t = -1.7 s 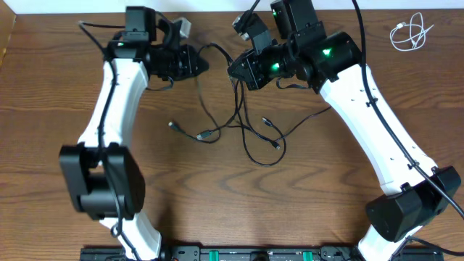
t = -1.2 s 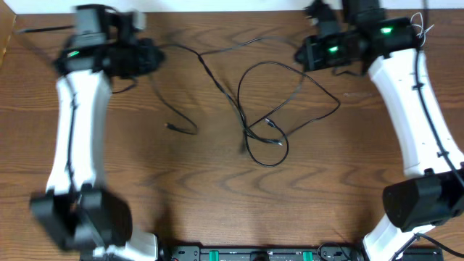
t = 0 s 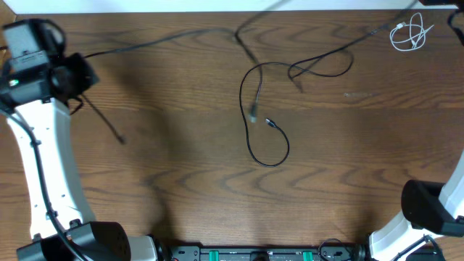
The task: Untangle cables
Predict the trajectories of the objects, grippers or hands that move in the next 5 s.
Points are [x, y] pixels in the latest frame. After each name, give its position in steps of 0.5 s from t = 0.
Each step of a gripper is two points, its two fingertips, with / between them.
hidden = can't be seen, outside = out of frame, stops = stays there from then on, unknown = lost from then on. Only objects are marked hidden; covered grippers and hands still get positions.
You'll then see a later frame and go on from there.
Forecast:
long black cable: [228, 83] [206, 96] [200, 89] [195, 82] [197, 83] [197, 83] [202, 78] [213, 74] [219, 81] [226, 82] [230, 87]
short black cable: [318, 40] [314, 55] [283, 68] [277, 83] [290, 96] [294, 98] [296, 87] [308, 84] [320, 99] [323, 103] [324, 103]
robot's left gripper: [76, 77]/[78, 77] [39, 67]/[40, 66] outside outside outside outside outside [128, 17]/[129, 17] [129, 20]/[130, 20] [155, 43]/[156, 43] [157, 45]/[158, 45]
robot's right gripper: outside outside [319, 31]/[323, 30] [263, 47]/[285, 31] [202, 73]/[216, 49] [170, 76]/[178, 62] [198, 44]/[198, 44] outside outside [288, 5]/[288, 5] [290, 26]/[290, 26]

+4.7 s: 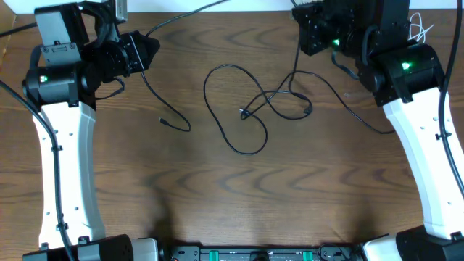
long black cable: [231, 83] [229, 89] [228, 90] [228, 84] [230, 79] [225, 80] [215, 101] [218, 93] [218, 89] [215, 99] [215, 109]
short black cable: [323, 103] [324, 103] [324, 103] [323, 103] [323, 100] [321, 100] [310, 107] stops
robot's left gripper: [156, 44]/[158, 43] [157, 46]/[158, 46] [157, 46]/[158, 46] [156, 46]/[158, 46] [157, 46]/[158, 46] [157, 47]/[158, 46] [156, 47]/[157, 46] [151, 21]/[152, 21] outside [140, 32]/[141, 31] [123, 70]/[124, 69]
robot's right gripper: [296, 14]/[296, 14] [281, 36]/[281, 36] [259, 52]/[259, 52] [255, 37]/[255, 37] [284, 14]/[284, 14] outside [312, 29]/[315, 29] [286, 78]/[302, 71] [275, 92]/[290, 82] [251, 119]/[262, 107] [238, 128]/[248, 118]

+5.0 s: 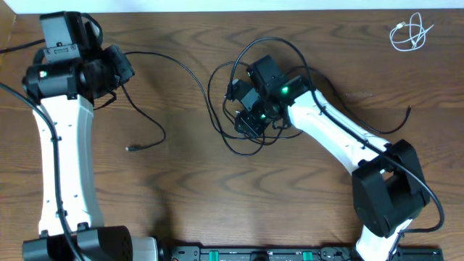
short black cable: [310, 107] [310, 107] [312, 108] [321, 101] [330, 94] [350, 99] [377, 114] [399, 114] [417, 105] [435, 96] [452, 80]
robot's right gripper: [238, 128]/[248, 118] [239, 137]/[246, 130] [244, 138]/[244, 138] [252, 139]/[252, 139] [252, 97]/[252, 97] [293, 89]/[293, 89] [305, 105]/[305, 105] [305, 84]/[305, 84] outside outside outside

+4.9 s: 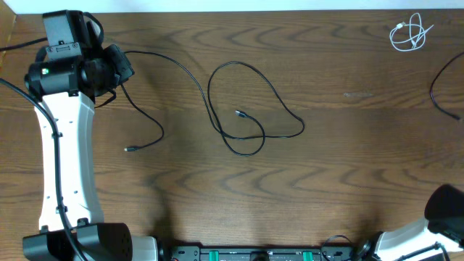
long black cable: [216, 109] [216, 109] [216, 109] [216, 109] [217, 109] [225, 107] [237, 110] [240, 116] [235, 115] [227, 113] [227, 113]
robot's left gripper: [122, 69]/[123, 68] [122, 69]/[123, 68] [122, 69]/[123, 69] [122, 69]/[123, 69] [122, 69]/[123, 68] [152, 67]/[153, 67] [213, 81]/[215, 81] [234, 95]/[258, 96] [225, 76]/[258, 79] [174, 60]/[213, 58] [73, 82]/[109, 60]
robot's right gripper: outside outside outside outside outside [416, 29]/[445, 33] [387, 28]/[417, 29] [386, 28]/[417, 31] [374, 29]/[405, 30] [329, 36]/[357, 33] [239, 62]/[268, 54]

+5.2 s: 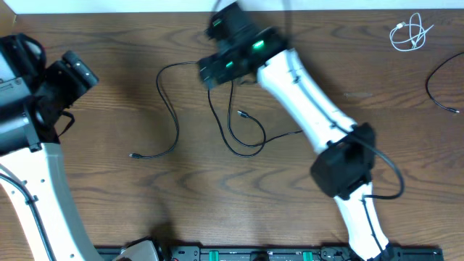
long black cable: [227, 113] [227, 113] [227, 113] [229, 113] [231, 113] [237, 112] [242, 110] [238, 111] [231, 112] [228, 110] [238, 104]
robot's left gripper: [49, 93]/[84, 66] [34, 108]/[64, 76] [35, 109]/[64, 77] stops
robot's right gripper: [200, 78]/[230, 67] [161, 117]/[187, 101] [163, 129]/[182, 117] [173, 125]/[175, 123] [193, 117]/[193, 117] [232, 102]/[232, 102] [227, 124]/[249, 112] [214, 126]/[237, 114] [209, 130]/[229, 118] [217, 127]/[223, 123] [229, 120]/[229, 120]

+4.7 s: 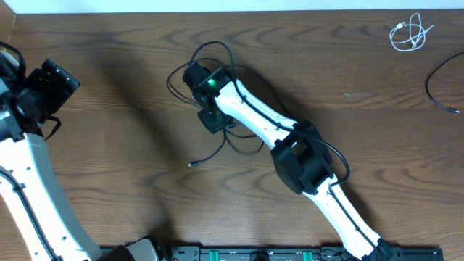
long black cable: [228, 109] [245, 100] [284, 84] [343, 93] [386, 116] [393, 134] [392, 141] stops
robot's right gripper: [221, 125]/[221, 125] [242, 109]/[242, 109] [329, 30]/[329, 30] outside outside outside [459, 52]/outside [346, 49]/[368, 53] [291, 81]/[303, 85] [283, 104]/[293, 107] [286, 110]/[295, 112]

